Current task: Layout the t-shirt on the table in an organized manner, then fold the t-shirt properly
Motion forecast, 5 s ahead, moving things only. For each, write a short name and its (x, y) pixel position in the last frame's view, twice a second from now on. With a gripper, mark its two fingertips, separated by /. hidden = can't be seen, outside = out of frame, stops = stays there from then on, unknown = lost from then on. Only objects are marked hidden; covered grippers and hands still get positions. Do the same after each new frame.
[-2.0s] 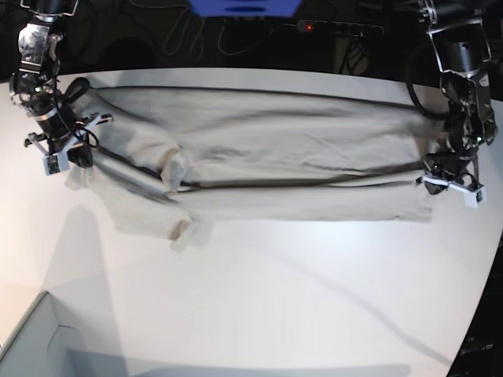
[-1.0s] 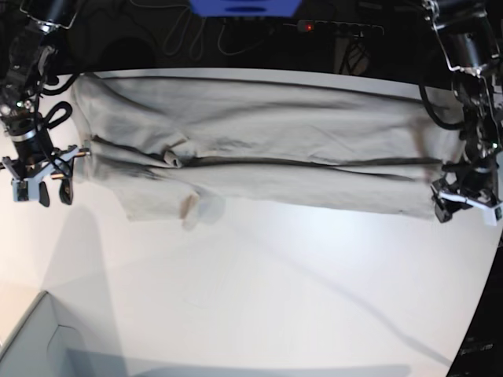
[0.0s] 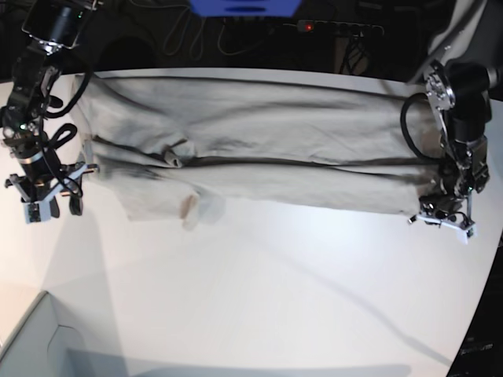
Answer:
grey t-shirt: (251, 145) (253, 146) (253, 147) (253, 147) (255, 159) (261, 174) (267, 162) (265, 147) (263, 145) stops
robot's left gripper: (430, 216)/(429, 216) (431, 222)/(431, 222) (437, 237)/(436, 237) (437, 235)/(436, 235) (438, 238)/(437, 239) (455, 265)/(455, 266) (457, 270)/(456, 271) (450, 231)/(449, 231) (462, 206)/(462, 206) (462, 199)/(461, 199) (458, 182)/(458, 182)
robot's right gripper: (80, 212)/(61, 214) (105, 229)/(86, 233) (136, 223)/(110, 227) (152, 216)/(131, 222) (135, 259)/(133, 259) (122, 275)/(120, 276) (121, 223)/(119, 224) (131, 178)/(129, 179) (134, 154)/(132, 155) (147, 128)/(145, 129) (149, 130)/(147, 131)

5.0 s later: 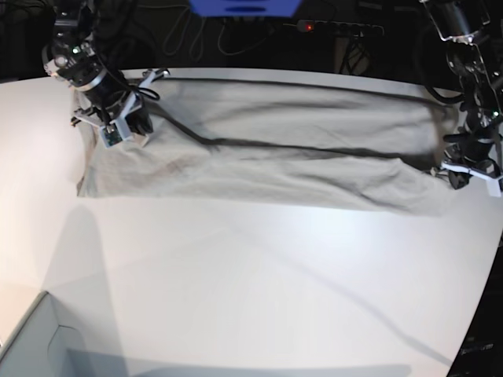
grey t-shirt: (263, 143) (262, 142) (261, 141) (261, 141) (261, 141) (261, 141) (261, 141) (261, 141) (262, 142) (262, 143) (252, 147)
robot's left gripper: (458, 182)/(458, 182) (463, 164)/(462, 164) (453, 153)/(452, 153) (461, 148)/(445, 159) (466, 145)/(441, 162) (467, 146)/(441, 162) (467, 146)/(441, 163) (465, 147)/(440, 164) (454, 142)/(432, 160) (445, 157)/(443, 158) (419, 198)/(417, 199)
robot's right gripper: (149, 130)/(147, 131) (151, 126)/(149, 127) (144, 122)/(140, 123) (135, 158)/(111, 169) (198, 156)/(176, 172) (190, 172)/(169, 187) (193, 143)/(172, 159) (168, 121)/(146, 134) (165, 117)/(144, 129) (165, 122)/(143, 134) (167, 126)/(145, 138)

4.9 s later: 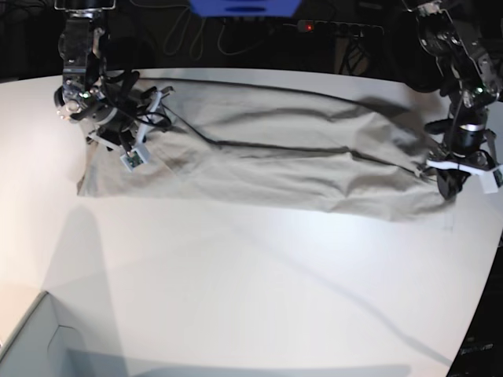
grey t-shirt: (261, 146) (231, 147) (222, 145) (213, 144) (209, 143) stops
robot's left gripper: (446, 195)/(444, 196) (319, 190)/(316, 190) (275, 157)/(272, 156) (235, 151)/(233, 150) (223, 153)/(217, 151) (270, 187)/(233, 173) (267, 132)/(236, 120) (230, 121)/(203, 96) (334, 174)/(301, 166) (397, 180)/(368, 181) (394, 145)/(369, 151)
robot's right gripper: (167, 125)/(146, 136) (163, 140)/(141, 152) (145, 155)/(123, 166) (146, 155)/(123, 167) (145, 155)/(123, 167) (146, 155)/(123, 166) (145, 160)/(123, 171) (112, 169)/(89, 177) (105, 141)/(80, 144) (106, 145)/(92, 147) (95, 160)/(93, 160)

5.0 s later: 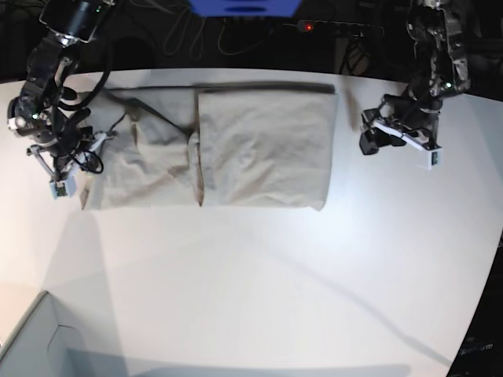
grey t-shirt: (210, 147) (223, 148) (263, 150) (276, 155) (288, 159) (293, 159) (293, 156) stops
robot's left gripper: (392, 145)/(367, 151) (376, 154)/(353, 162) (379, 149)/(355, 157) (379, 148)/(354, 155) (378, 150)/(354, 157) (380, 153)/(355, 160) (435, 150)/(412, 161) (445, 148)/(423, 160) (447, 151)/(425, 164) (458, 164)/(434, 175) (392, 209)/(367, 218)
robot's right gripper: (94, 164)/(92, 164) (147, 176)/(145, 177) (284, 170)/(282, 172) (314, 183)/(312, 185) (328, 206)/(326, 209) (344, 189)/(342, 192) (338, 172)/(337, 175) (328, 182)/(308, 209) (312, 111)/(295, 132) (342, 82)/(329, 107) (272, 141)/(251, 162)

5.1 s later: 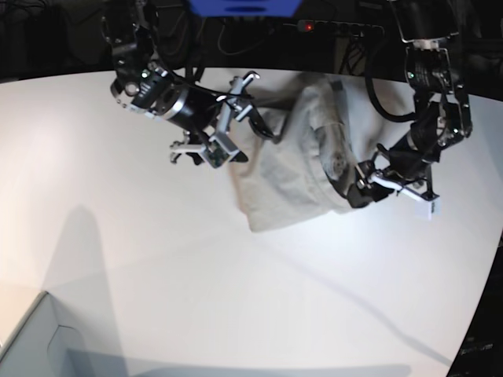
grey t-shirt: (292, 155) (292, 155) (292, 155) (292, 155) (293, 154) (294, 153) (297, 151) (301, 149) stops
robot's left gripper: (379, 193)/(356, 203) (393, 188)/(374, 201) (401, 183)/(377, 193) (343, 121)/(320, 132) (335, 119)/(333, 120) (355, 116)/(353, 116) (363, 108)/(361, 108) (370, 102)/(368, 103) (371, 98)/(361, 102) (377, 116)/(358, 122) (370, 130)/(341, 145)
robot's right gripper: (267, 137)/(246, 157) (254, 144)/(232, 164) (237, 138)/(215, 153) (226, 144)/(204, 158) (226, 144)/(204, 158) (226, 144)/(204, 158) (260, 118)/(239, 136) (232, 127)/(211, 140) (226, 129)/(204, 144) (225, 136)/(202, 152) (224, 135)/(202, 151)

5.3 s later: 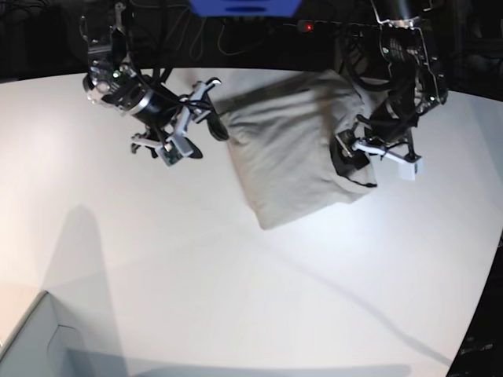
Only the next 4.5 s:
grey t-shirt: (301, 147) (266, 153) (218, 160) (185, 168) stops
robot's left gripper: (362, 146)/(336, 162) (303, 172)/(299, 172) (238, 221)/(235, 217) (197, 218)/(197, 212) (165, 243)/(161, 208) (266, 303)/(234, 280) (386, 231)/(351, 225) (414, 218)/(379, 215) (411, 182)/(376, 178) (408, 147)/(374, 142)
robot's right gripper: (224, 137)/(202, 153) (189, 148)/(166, 161) (135, 153)/(111, 160) (115, 138)/(91, 143) (112, 141)/(88, 147) (135, 174)/(116, 180) (137, 157)/(136, 157) (148, 147)/(147, 148) (158, 157)/(157, 157) (207, 136)/(205, 136)

